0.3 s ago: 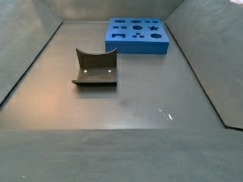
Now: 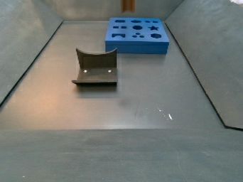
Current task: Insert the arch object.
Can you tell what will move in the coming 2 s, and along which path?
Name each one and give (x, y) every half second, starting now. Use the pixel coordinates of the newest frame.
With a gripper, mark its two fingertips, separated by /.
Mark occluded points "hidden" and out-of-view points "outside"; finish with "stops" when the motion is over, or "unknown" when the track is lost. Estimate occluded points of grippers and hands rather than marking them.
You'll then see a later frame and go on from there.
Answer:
brown arch peg: (128, 5) (122, 15) (118, 18) stops
robot gripper: outside (110, 2)/(127, 2) (109, 2)/(126, 2) (109, 2)/(127, 2) (110, 7)/(127, 7)

